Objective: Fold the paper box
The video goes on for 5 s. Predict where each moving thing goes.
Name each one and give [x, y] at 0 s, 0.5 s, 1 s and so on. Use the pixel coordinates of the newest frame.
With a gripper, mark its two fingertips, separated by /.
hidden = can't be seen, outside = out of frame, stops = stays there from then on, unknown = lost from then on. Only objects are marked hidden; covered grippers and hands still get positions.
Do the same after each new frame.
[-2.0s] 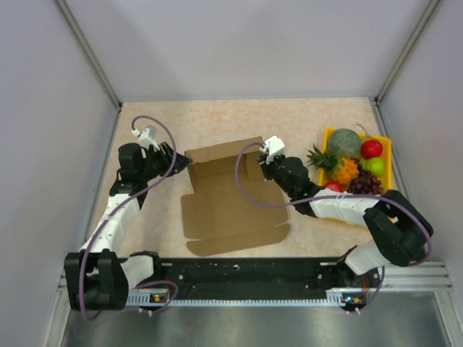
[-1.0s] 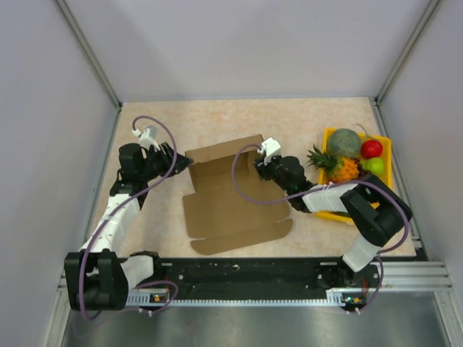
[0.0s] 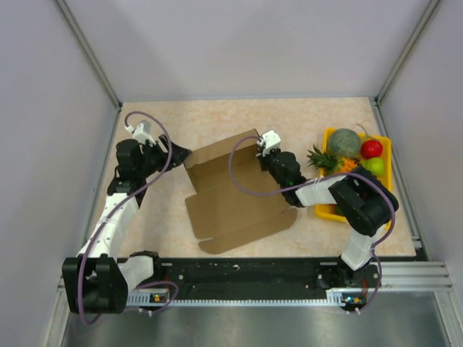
brown cardboard box: [234, 189] [235, 188] [243, 186] [247, 189] [247, 189] [247, 189] [245, 187] [240, 185] [228, 183] [218, 180] [216, 179]
robot's left gripper: [179, 156]/[190, 151] [188, 147]/[198, 140] [197, 151]/[205, 145] [193, 147]/[205, 143] [209, 148]/[227, 158] [232, 157]/[242, 170] [222, 149]/[230, 159] [213, 146]/[223, 155] [208, 136]/[219, 145] [209, 138]/[225, 149] [192, 161]/[212, 172]
robot's right gripper: [258, 148]/[258, 148] [257, 145]/[258, 145] [260, 142]/[261, 142] [257, 154]/[271, 147] [273, 175]/[295, 172] [282, 216]/[302, 220] [283, 219]/[302, 229] [277, 219]/[293, 230] [275, 214]/[290, 225] [271, 212]/[287, 216] [258, 205]/[264, 206]

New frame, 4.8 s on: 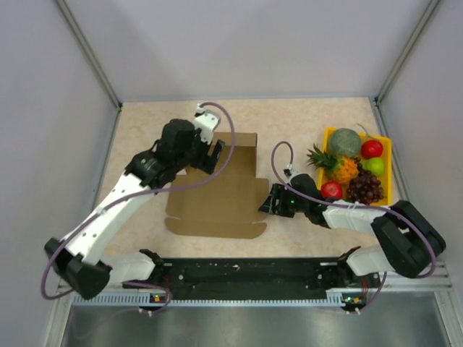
brown cardboard box: [218, 183] [212, 170] [209, 159] [209, 155] [211, 148] [215, 133] [225, 132] [234, 149] [237, 156] [236, 165] [237, 171]
robot's left gripper: [196, 146]/[217, 158] [195, 191]/[215, 197] [206, 214]/[216, 198] [208, 206]/[212, 187] [204, 186]/[204, 186] [197, 171]/[197, 171] [178, 162]/[178, 162] [182, 172]/[182, 172] [187, 174]/[187, 174] [175, 158]/[187, 166] [139, 145]/[171, 152]
robot's right gripper: [260, 208]/[271, 210] [255, 200]/[255, 200] [250, 180]/[250, 180] [250, 178]/[250, 178] [250, 179]/[253, 184] [269, 163]/[285, 161] [272, 151]/[290, 142] [267, 103]/[283, 72] [241, 132]/[244, 102] [239, 120]/[239, 120] [255, 130]/[256, 130]

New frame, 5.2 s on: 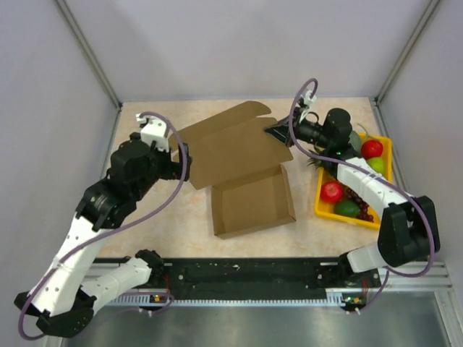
brown cardboard box: [238, 169] [244, 163] [247, 170] [247, 169] [246, 169] [242, 163] [240, 157] [242, 159] [243, 163] [244, 166] [245, 167]
robot's left gripper: [160, 151]/[189, 157] [163, 157]/[185, 153] [182, 157]/[197, 158] [183, 147]/[197, 150] [196, 153]/[199, 154] [198, 147]/[198, 147] [200, 136]/[200, 136] [202, 138]/[202, 138] [204, 142]/[204, 142] stops
robot's right gripper: [264, 128]/[264, 128] [271, 122]/[271, 122] [274, 132]/[281, 126] [281, 127]/[288, 119] [282, 130]/[282, 129] [278, 130]/[278, 130] [279, 127]/[279, 127] [280, 129]/[280, 129] [281, 135]/[282, 135] [279, 141]/[294, 137] [281, 143]/[291, 138]

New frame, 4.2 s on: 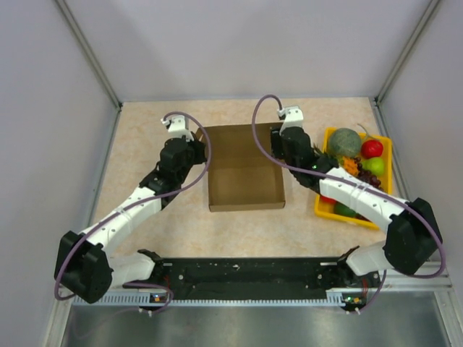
brown cardboard box: [244, 165] [245, 166] [245, 167] [246, 168] [245, 166] [245, 166] [248, 165] [250, 166] [251, 167] [253, 168] [254, 177]
robot's left gripper: [204, 144]/[204, 144] [203, 145]/[203, 145] [204, 145]/[204, 145] [192, 150]/[203, 148] [188, 148]/[198, 148] [195, 147]/[200, 147] [207, 146]/[207, 146] [210, 146]/[210, 146] [214, 148]/[214, 148] [217, 164]/[217, 164] [218, 174]/[218, 174]
robot's right gripper: [274, 140]/[285, 138] [283, 140]/[296, 135] [286, 143]/[290, 141] [289, 143]/[289, 143] [289, 143]/[289, 143] [289, 143]/[289, 143] [289, 144]/[289, 144] [292, 144]/[292, 144] [292, 146]/[292, 146] [292, 161]/[292, 161] [292, 171]/[293, 171]

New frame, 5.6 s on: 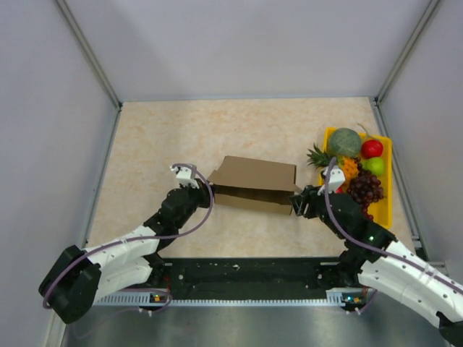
brown cardboard box: [255, 184] [255, 188] [256, 189] [255, 193] [254, 196] [255, 198] [258, 198] [258, 198] [258, 196] [255, 194] [253, 192]
robot's left gripper: [216, 186]/[216, 186] [216, 188]/[216, 188] [217, 191]/[217, 191] [209, 203]/[217, 203] [205, 214]/[213, 216] [228, 185]/[232, 185] [227, 196]/[229, 197] [205, 184]/[218, 184] [218, 190]/[224, 190] [208, 194]/[219, 194] [206, 196]/[218, 194]
robot's right gripper: [291, 196]/[302, 194] [293, 206]/[305, 204] [255, 179]/[261, 178] [237, 189]/[239, 189] [239, 191]/[242, 191] [243, 197]/[246, 198] [256, 204]/[261, 203] [276, 215]/[284, 215] [281, 205]/[293, 205] [273, 192]/[286, 191] [281, 202]/[296, 201]

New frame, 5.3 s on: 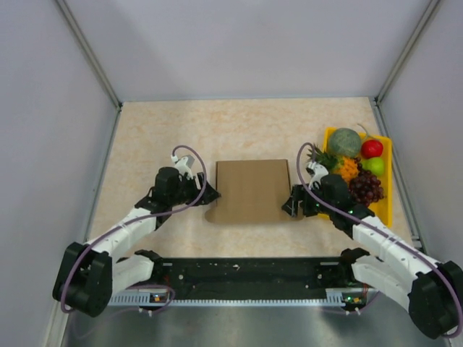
brown cardboard box: [253, 192] [253, 192] [253, 192] [253, 191] [254, 188] [254, 184] [255, 181] [255, 181] [254, 176] [252, 170] [249, 172]
robot's left gripper: [208, 196]/[220, 194] [192, 194]/[206, 189] [184, 196]/[199, 189] [182, 198]/[198, 190] [183, 200]/[200, 190] [194, 204]/[208, 191] [209, 196]/[217, 184] [219, 193]/[222, 180] [221, 194]/[221, 185] [216, 186]/[217, 176] [212, 193]/[214, 180]
robot's right gripper: [282, 206]/[299, 204] [255, 226]/[268, 204] [252, 227]/[253, 213] [253, 222]/[253, 213] [253, 209]/[253, 209] [255, 202]/[255, 202] [255, 200]/[255, 200] [254, 200]/[254, 200] [254, 202]/[257, 195] [253, 205]/[268, 182] [249, 204]/[259, 179]

